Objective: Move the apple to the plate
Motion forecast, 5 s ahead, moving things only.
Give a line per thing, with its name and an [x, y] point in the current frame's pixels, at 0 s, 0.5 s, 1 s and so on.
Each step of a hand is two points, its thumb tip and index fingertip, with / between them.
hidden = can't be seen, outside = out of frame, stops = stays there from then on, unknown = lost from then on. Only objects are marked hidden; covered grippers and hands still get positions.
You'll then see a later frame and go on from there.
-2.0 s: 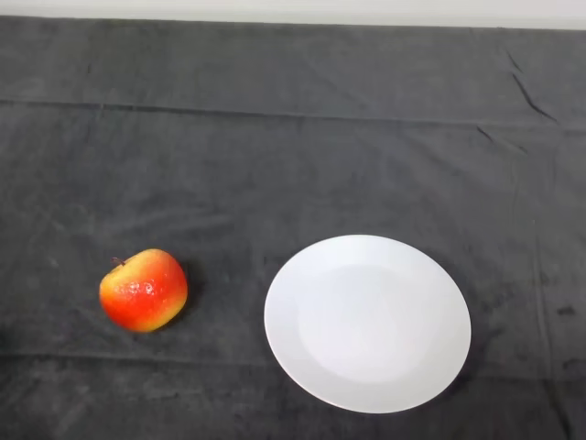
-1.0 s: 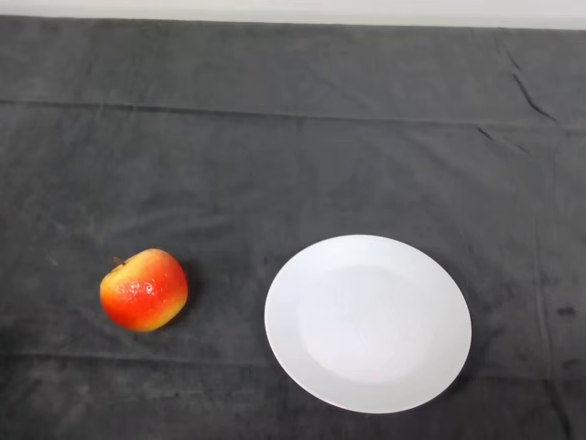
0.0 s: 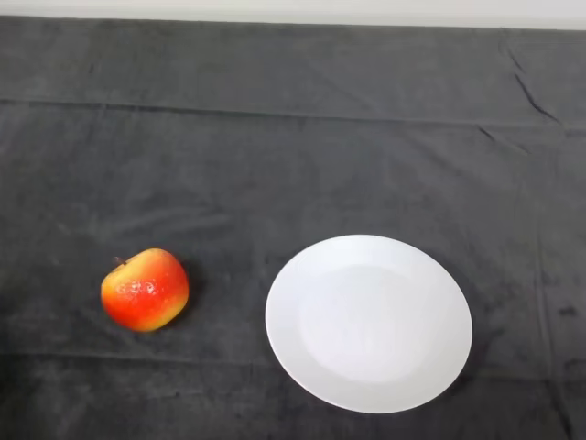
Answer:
red and yellow apple: [144, 291] [144, 291] [155, 289] [194, 314] [210, 296] [217, 294] [217, 294] [217, 287] [213, 271] [211, 247] [267, 226]
black robot hand: outside [40, 274]/[0, 183] [112, 296]/[0, 179] [156, 321]/[2, 181] [185, 332]/[49, 181] [225, 347]/[114, 190] [260, 355]/[168, 188] [262, 320]/[233, 235] [256, 310]/[230, 218] [257, 285]/[224, 191] [306, 269]/[282, 167]

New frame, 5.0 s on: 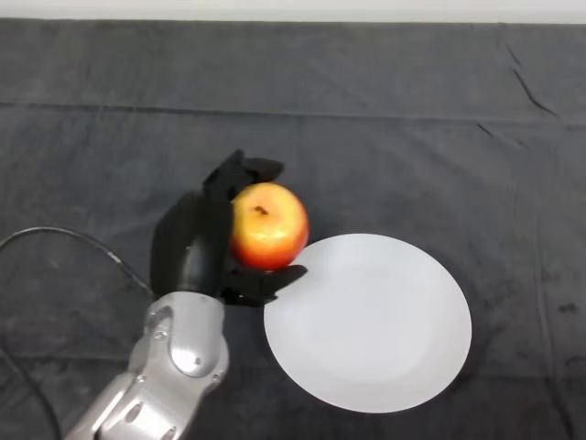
red and yellow apple: [267, 226] [320, 225] [369, 247] [396, 283] [400, 302] stops
black robot hand: [306, 269]/[282, 167] [354, 272]/[340, 168] [402, 295]/[393, 192] [423, 335]/[424, 231] [412, 365]/[407, 209] [385, 320]/[361, 127] [311, 280]/[240, 84] [201, 238]/[48, 42] [85, 218]/[0, 55] outside outside

